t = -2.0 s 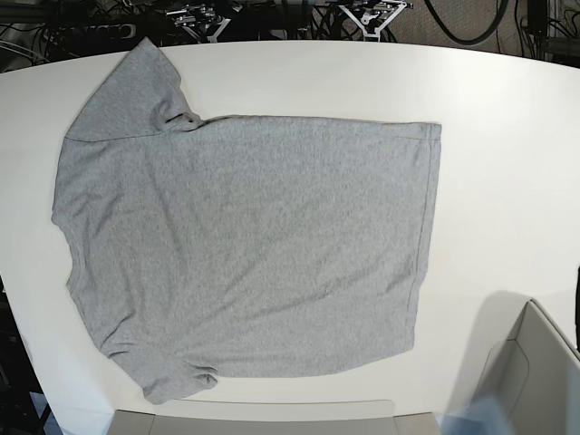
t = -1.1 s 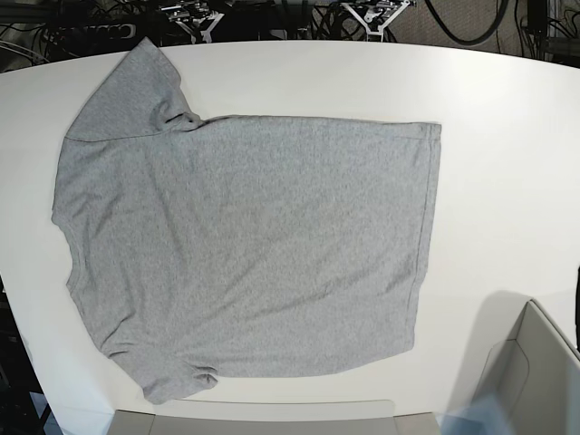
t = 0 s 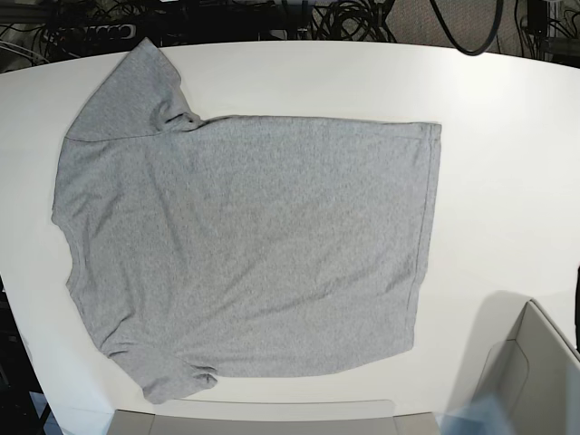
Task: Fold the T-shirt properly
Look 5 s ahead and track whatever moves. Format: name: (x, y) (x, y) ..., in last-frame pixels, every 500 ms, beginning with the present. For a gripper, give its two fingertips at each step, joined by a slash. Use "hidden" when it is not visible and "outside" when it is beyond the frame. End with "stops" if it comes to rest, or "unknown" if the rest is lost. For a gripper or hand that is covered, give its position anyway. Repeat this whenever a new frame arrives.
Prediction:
robot's left gripper: (379, 7)/(379, 7) (395, 3)/(395, 3) (434, 31)/(427, 31) (441, 73)/(434, 72) (438, 73)/(431, 73) (437, 75)/(430, 75) (434, 80)/(427, 80) (410, 118)/(392, 119) (435, 142)/(424, 146) (436, 131)/(426, 136) (428, 129)/(419, 133)
robot's right gripper: (186, 18)/(185, 18) (192, 9)/(192, 9) (171, 38)/(163, 39) (151, 69)/(133, 66) (114, 83)/(104, 73) (106, 75)/(100, 64) (121, 92)/(115, 81) stops

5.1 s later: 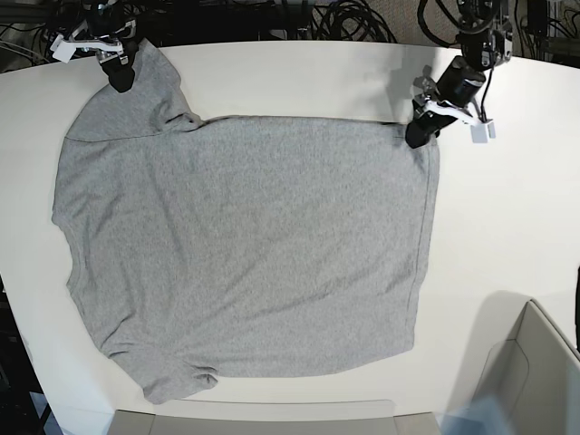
grey T-shirt: (234, 234) (234, 234) (241, 220) (254, 201) (260, 202) (263, 218) (262, 231) (260, 239) (258, 244) (257, 247) (256, 250)
robot's left gripper: (417, 128)/(407, 132) (409, 133)/(408, 133) (426, 113)/(425, 114) (441, 85)/(440, 85) (456, 91)/(455, 91) (450, 118)/(449, 119) (451, 163)/(450, 163) (456, 188)/(454, 189) (444, 206)/(443, 207) (439, 227)/(438, 228) (433, 243)/(432, 244)
robot's right gripper: (122, 88)/(116, 77) (118, 79)/(117, 79) (113, 62)/(113, 61) (100, 67)/(99, 66) (101, 91)/(101, 91) (73, 130)/(73, 130) (73, 157)/(72, 156) (86, 182)/(85, 182) (89, 205)/(88, 205) (93, 221)/(92, 221) (93, 242)/(92, 242)

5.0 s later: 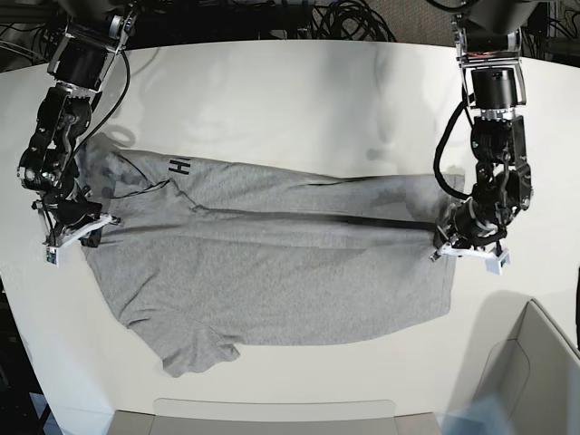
grey T-shirt: (256, 250) (255, 250) (255, 251) (255, 251) (255, 251) (255, 251) (255, 251) (256, 251) (259, 244) (280, 219) (299, 194)
robot's left gripper: (433, 243)/(432, 244) (432, 238)/(429, 240) (434, 252)/(422, 259) (440, 214)/(427, 219) (446, 207)/(433, 213) (476, 206)/(463, 211) (466, 175)/(456, 181) (450, 182)/(439, 187) (455, 179)/(454, 179) (478, 139)/(477, 140) (494, 104)/(492, 104)
robot's right gripper: (93, 242)/(92, 242) (106, 241)/(103, 241) (98, 265)/(78, 259) (61, 166)/(48, 156) (88, 159)/(76, 150) (88, 172)/(74, 163) (87, 173)/(73, 164) (102, 177)/(90, 171) (82, 171)/(80, 169) (91, 150)/(89, 149) (112, 118)/(110, 117)

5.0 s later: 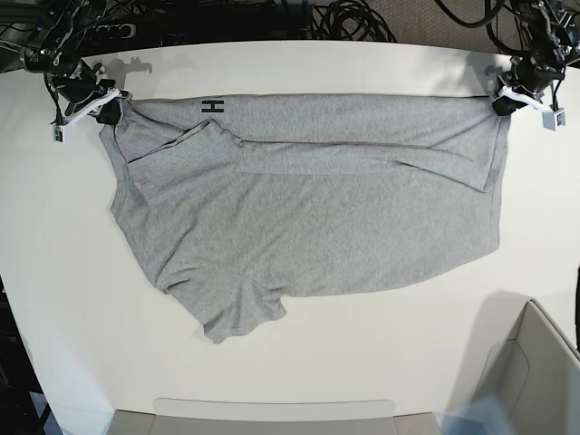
grey T-shirt: (298, 195) (303, 180) (305, 174) (304, 173) (303, 173) (303, 173) (303, 173) (303, 173) (303, 172) stops
robot's left gripper: (494, 105)/(492, 106) (501, 84)/(499, 84) (504, 80)/(499, 81) (515, 87)/(505, 88) (520, 89)/(509, 88) (530, 107)/(518, 106) (512, 195)/(499, 192) (493, 198)/(479, 196) stops
robot's right gripper: (112, 118)/(110, 118) (114, 101)/(111, 101) (114, 100)/(111, 99) (121, 102)/(108, 101) (110, 82)/(95, 81) (86, 109)/(65, 107) (116, 187)/(93, 189) (184, 258)/(164, 262) (197, 227)/(178, 228) (185, 213)/(164, 215) (157, 294)/(138, 292)

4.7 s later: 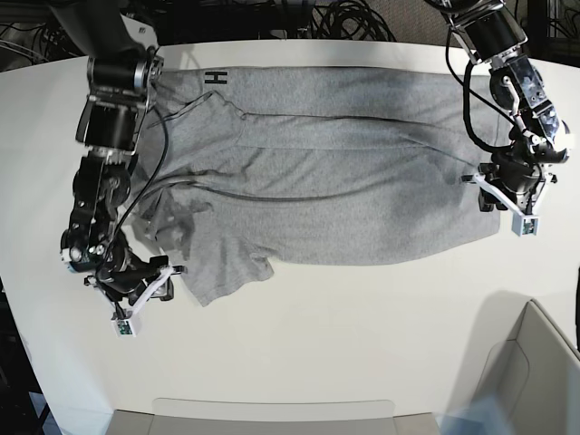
robot's left gripper: (489, 198)/(475, 197) (489, 198)/(475, 197) (489, 198)/(475, 197) (499, 221)/(484, 219) (481, 227)/(467, 225) (475, 221)/(474, 221) (484, 210)/(483, 210) (477, 168)/(473, 167) (497, 215)/(480, 209) (500, 241)/(485, 240) (482, 211)/(468, 205)
robot's right gripper: (169, 290)/(148, 291) (176, 272)/(158, 272) (197, 280)/(180, 278) (214, 274)/(198, 273) stops

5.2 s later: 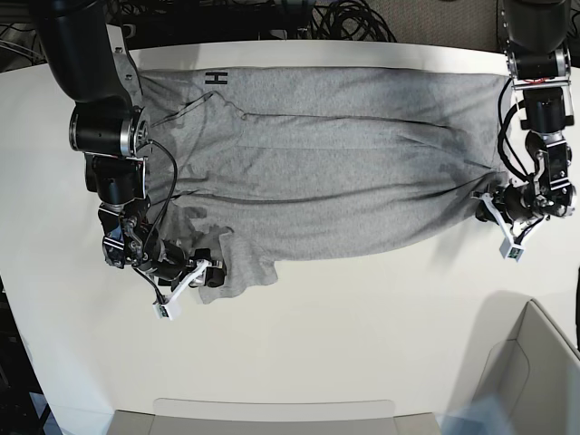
robot's left gripper: (488, 207)/(474, 202) (488, 202)/(473, 194) (472, 196)/(458, 188) (482, 222)/(467, 215) (465, 203)/(451, 197) (461, 199)/(460, 199) (477, 226)/(476, 226) (478, 231)/(477, 231) (476, 237)/(475, 236) (477, 234)/(476, 234) (476, 229)/(476, 228)
robot's right gripper: (217, 273)/(200, 273) (217, 273)/(200, 273) (217, 274)/(200, 273) (217, 273)/(200, 273) (217, 273)/(201, 273) (217, 273)/(201, 273) (217, 273)/(201, 273) (207, 273)/(206, 273) (202, 293)/(201, 293) (197, 292)/(196, 293) (182, 282)/(180, 282)

